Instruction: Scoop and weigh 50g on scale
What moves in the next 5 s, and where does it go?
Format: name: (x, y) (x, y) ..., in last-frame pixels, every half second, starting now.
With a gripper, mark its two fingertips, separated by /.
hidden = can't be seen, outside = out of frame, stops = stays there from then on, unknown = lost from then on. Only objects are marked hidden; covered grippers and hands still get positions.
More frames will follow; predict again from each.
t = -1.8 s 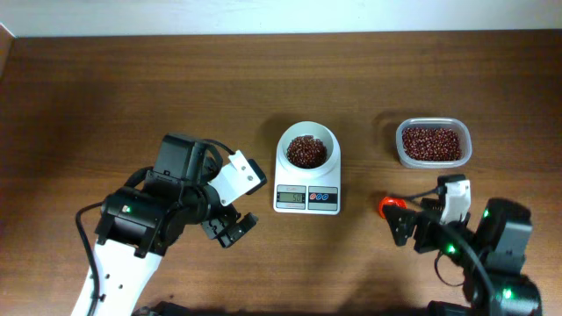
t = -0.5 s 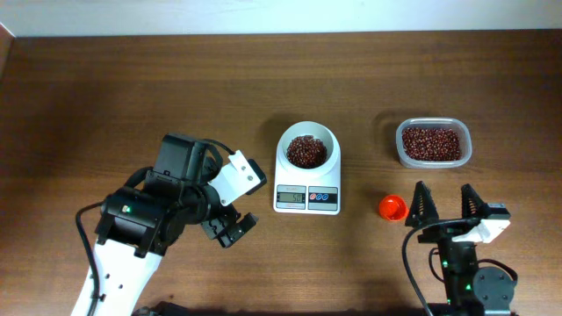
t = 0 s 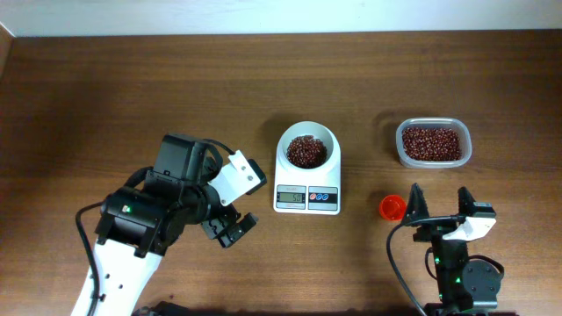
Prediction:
robot's left gripper: (228, 180)/(256, 220) (228, 180)/(255, 220) (228, 180)/(256, 220) (228, 180)/(256, 220) (228, 180)/(256, 220) (228, 180)/(256, 220) (228, 160)/(257, 201) (163, 157)/(212, 181) (121, 225)/(186, 244) (103, 262)/(172, 273) (107, 272)/(173, 281)

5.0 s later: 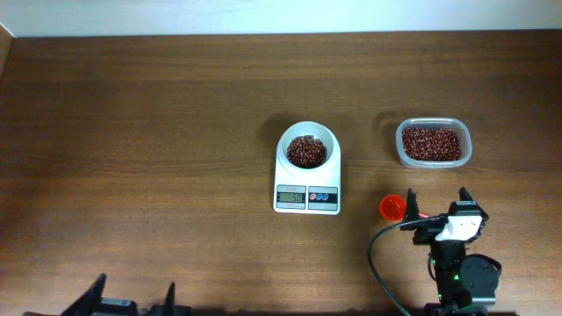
robot's left gripper: (107, 272)/(173, 281) (114, 287)/(177, 295) (105, 309)/(171, 311) (116, 267)/(179, 273) (152, 216)/(205, 225) (159, 197)/(209, 206) (162, 185)/(212, 193) (167, 186)/(214, 193) stops

